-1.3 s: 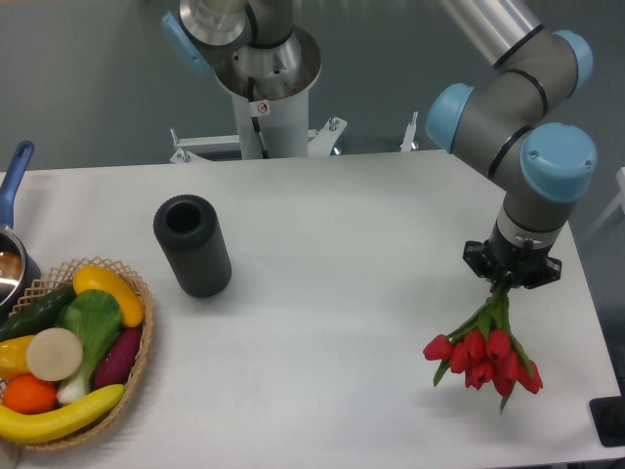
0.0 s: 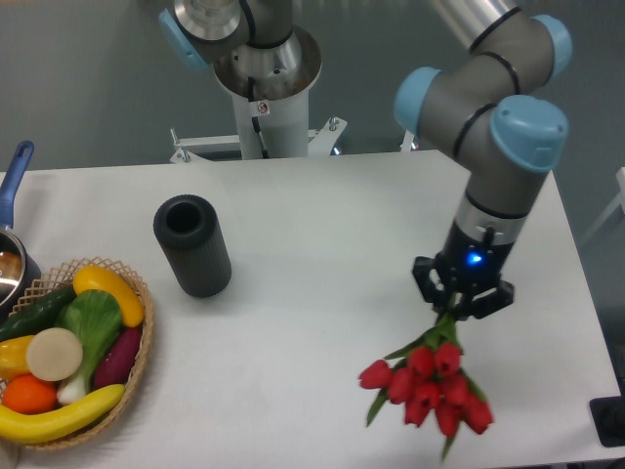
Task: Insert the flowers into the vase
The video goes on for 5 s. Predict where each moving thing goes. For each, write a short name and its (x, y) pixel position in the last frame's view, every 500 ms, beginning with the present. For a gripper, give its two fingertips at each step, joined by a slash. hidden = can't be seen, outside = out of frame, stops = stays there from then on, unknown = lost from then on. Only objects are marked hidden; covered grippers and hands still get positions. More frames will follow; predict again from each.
red tulip bouquet: (430, 379) (327, 342) (231, 249) (174, 179) (143, 148) (113, 116) (106, 118) (104, 137) (100, 151) (104, 168) (112, 189)
gripper: (448, 323)/(448, 323) (353, 323)/(353, 323) (264, 266)/(264, 266) (192, 190)/(192, 190) (156, 156)/(156, 156) (140, 153)/(140, 153) (140, 163)/(139, 163) (143, 179)/(142, 179) (137, 191)/(137, 190) (136, 194)/(134, 191) (143, 205)/(132, 189)

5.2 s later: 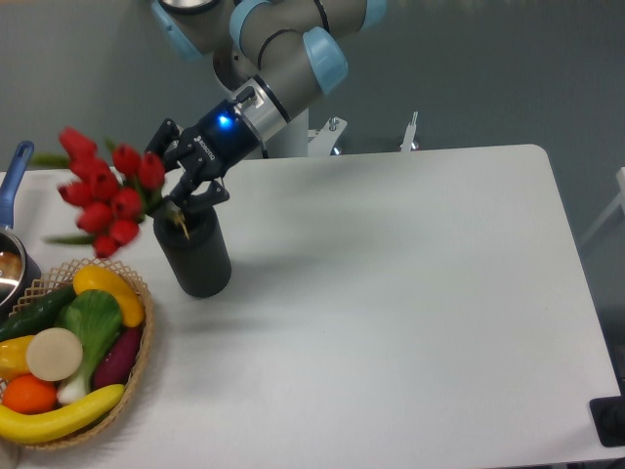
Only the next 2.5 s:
red tulip bouquet: (115, 195) (138, 210) (150, 211) (154, 212) stops
gripper: (152, 215)/(135, 190) (162, 221)/(136, 184) (171, 212)/(136, 167) (194, 209)/(156, 167) (230, 206)/(189, 172) (353, 204)/(301, 185)

